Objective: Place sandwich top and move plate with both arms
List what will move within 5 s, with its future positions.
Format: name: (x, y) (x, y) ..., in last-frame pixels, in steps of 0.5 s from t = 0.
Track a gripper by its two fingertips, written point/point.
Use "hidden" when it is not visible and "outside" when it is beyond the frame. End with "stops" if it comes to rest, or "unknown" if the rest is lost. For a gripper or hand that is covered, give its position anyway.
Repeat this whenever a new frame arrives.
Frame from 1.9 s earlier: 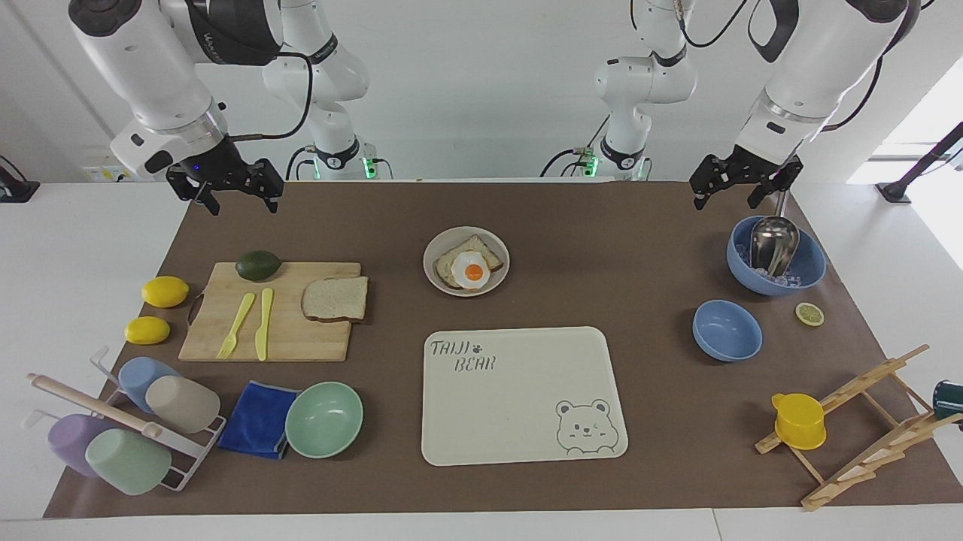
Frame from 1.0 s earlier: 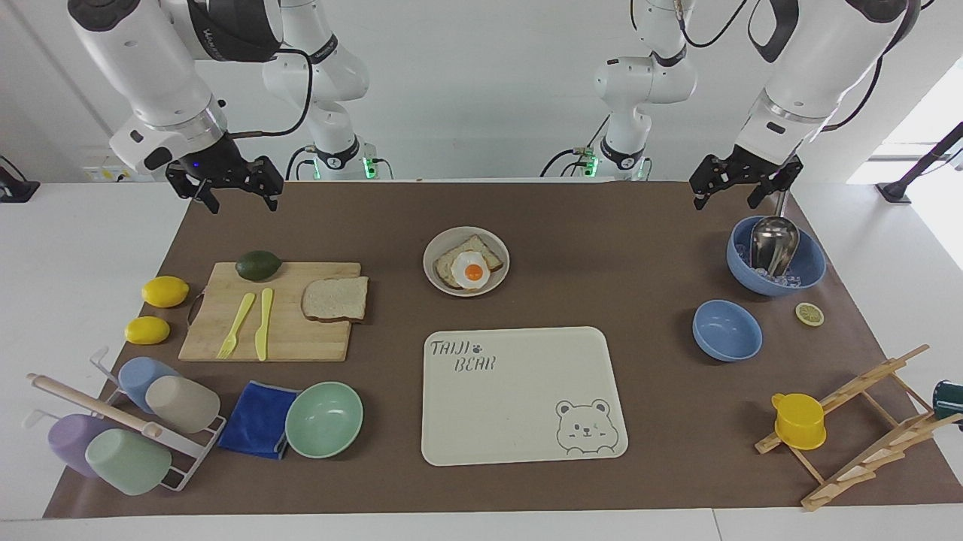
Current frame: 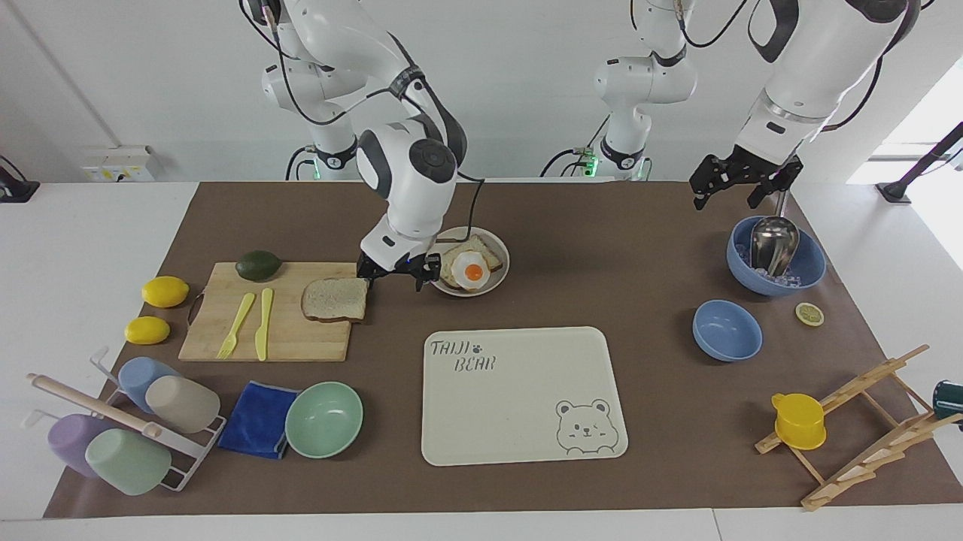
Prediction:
plain bread slice: (334, 299) (334, 299) (334, 299) (334, 299) (336, 299) (426, 262) (445, 257) (458, 261) stops
robot's left gripper: (701, 207)/(751, 204) (701, 207)/(751, 204) (701, 207)/(751, 204) (701, 207)/(751, 204) (701, 207)/(751, 204) (701, 207)/(751, 204) (701, 207)/(750, 205) (700, 208)/(749, 205) (696, 210)/(745, 207) (635, 227)/(679, 225) (567, 240)/(608, 239)
robot's right gripper: (370, 285)/(414, 287) (348, 305)/(388, 308) (340, 304)/(378, 308) (341, 301)/(370, 303) (360, 296)/(368, 296) (440, 255)/(443, 255) (469, 255)/(472, 255) (478, 258)/(482, 258) (453, 250)/(492, 250) (330, 211)/(380, 212) (261, 201)/(313, 199)

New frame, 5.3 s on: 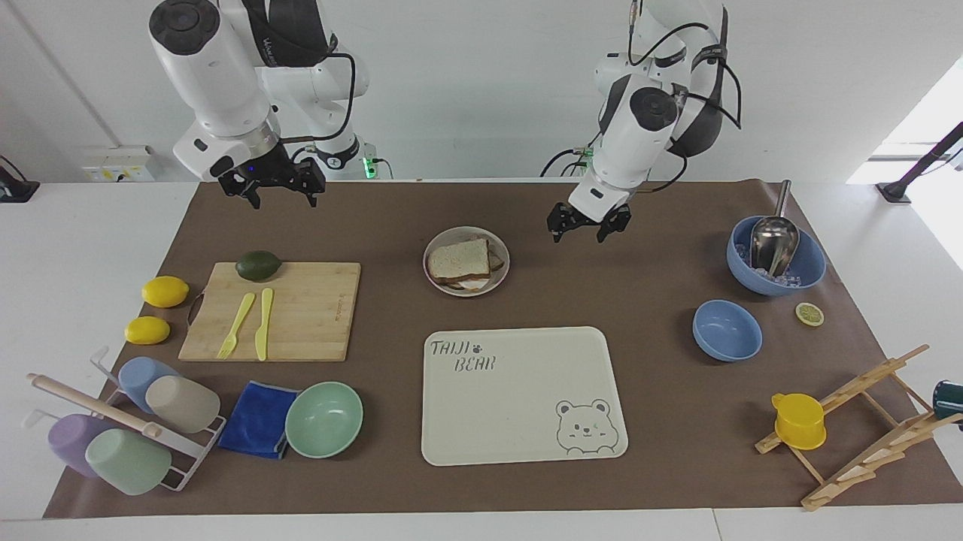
plain bread slice: (459, 261) (459, 261) (459, 261) (459, 261) (459, 261) (459, 264) (461, 271) (470, 279) (489, 305) (513, 361) (519, 394)
round white plate: (466, 261) (466, 261) (466, 261) (466, 261) (466, 261) (466, 264) (467, 269) (476, 276) (494, 300) (518, 354) (524, 388)
sandwich base bread slice: (468, 263) (468, 263) (468, 263) (468, 263) (468, 263) (467, 266) (469, 272) (478, 279) (496, 303) (521, 357) (525, 389)
fried egg: (471, 270) (471, 270) (471, 270) (471, 270) (471, 270) (471, 273) (473, 280) (483, 289) (503, 315) (530, 372) (536, 404)
robot's left gripper: (539, 246)/(578, 245) (516, 251)/(553, 249) (505, 259)/(535, 256) (500, 263)/(523, 260) (498, 264)/(516, 262) (500, 265)/(507, 265) (503, 266)/(504, 265) (516, 272)/(517, 272) (542, 283)/(543, 282) (563, 337)/(564, 337) (567, 369)/(568, 368)
robot's right gripper: (254, 210)/(307, 207) (252, 202)/(305, 198) (239, 199)/(292, 198) (227, 199)/(281, 198) (221, 194)/(275, 195) stops

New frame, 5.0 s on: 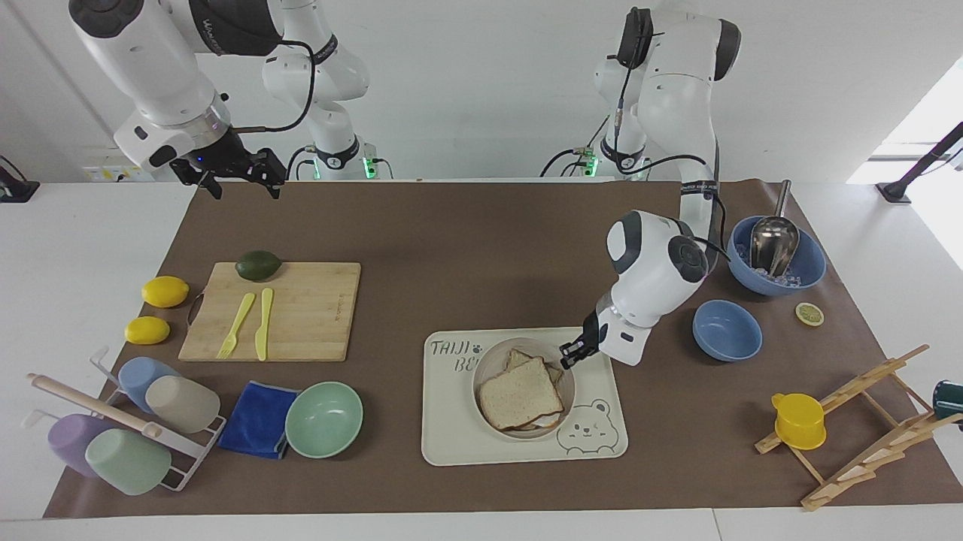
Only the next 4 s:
robot's left gripper: (567, 369)/(568, 368) (565, 370)/(569, 369) (585, 373)/(614, 364) (652, 317)/(693, 308) (691, 247)/(736, 242) (696, 203)/(743, 200) (701, 214)/(749, 210) stops

